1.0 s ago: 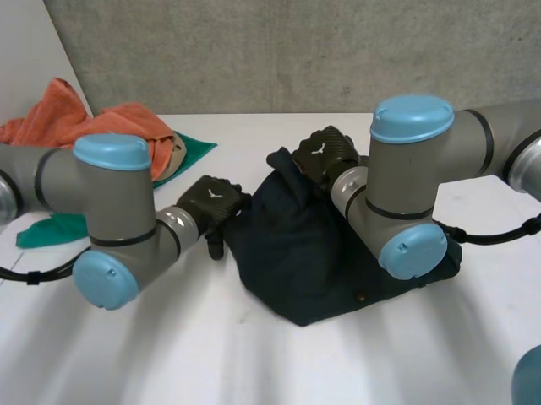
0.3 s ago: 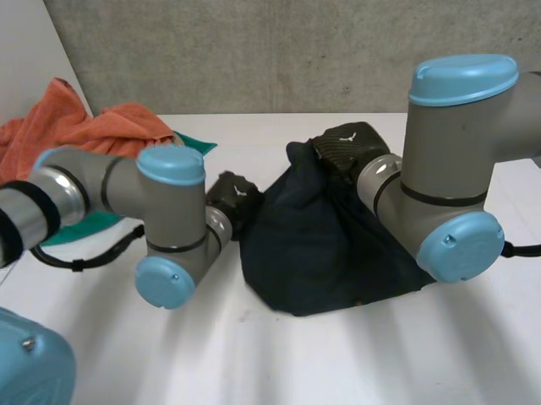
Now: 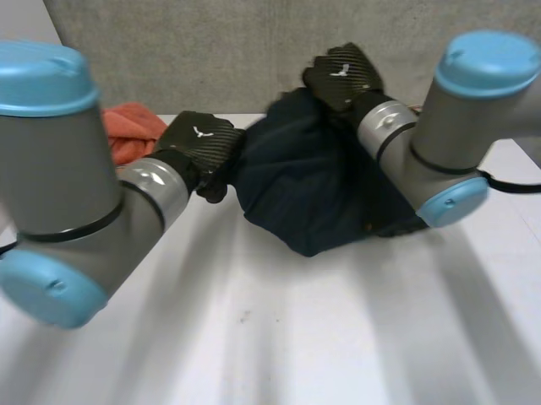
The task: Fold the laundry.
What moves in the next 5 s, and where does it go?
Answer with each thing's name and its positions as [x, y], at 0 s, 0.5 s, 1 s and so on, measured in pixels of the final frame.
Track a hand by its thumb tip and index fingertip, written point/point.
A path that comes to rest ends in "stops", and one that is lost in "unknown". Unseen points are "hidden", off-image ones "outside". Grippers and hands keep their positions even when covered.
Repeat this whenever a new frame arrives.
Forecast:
dark navy shorts: [320, 180] [306, 213] [289, 208] [299, 204] [309, 200] [320, 196] [293, 143] [266, 91] [281, 187] [272, 226] [272, 226]
left robot hand: [221, 191]/[243, 149] [208, 193]/[222, 167] [221, 147]/[239, 121] [216, 178]/[236, 141] [211, 209]/[233, 161] [206, 240]/[230, 181] outside outside [173, 83]/[180, 61] [175, 116]/[185, 40] [234, 227]/[247, 176]
right robot hand: [319, 106]/[305, 83] [374, 183]/[369, 112] [331, 275]/[328, 239] [353, 271]/[346, 224] [375, 267]/[365, 208] [397, 262]/[383, 193] outside outside [385, 95]/[382, 76] [372, 142]/[363, 70] [354, 265]/[335, 206]

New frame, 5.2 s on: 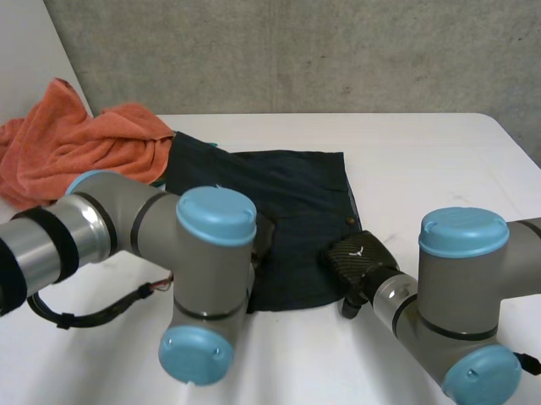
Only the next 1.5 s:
dark navy shorts: [272, 226] [243, 221] [240, 222] [242, 211]
left robot hand: [257, 271]/[271, 230] [150, 187]/[158, 138] [156, 257]/[186, 187] [152, 308]/[188, 260]
right robot hand: [347, 314]/[323, 260] [351, 298]/[330, 249] [330, 310]/[311, 267] [355, 236]/[345, 205]

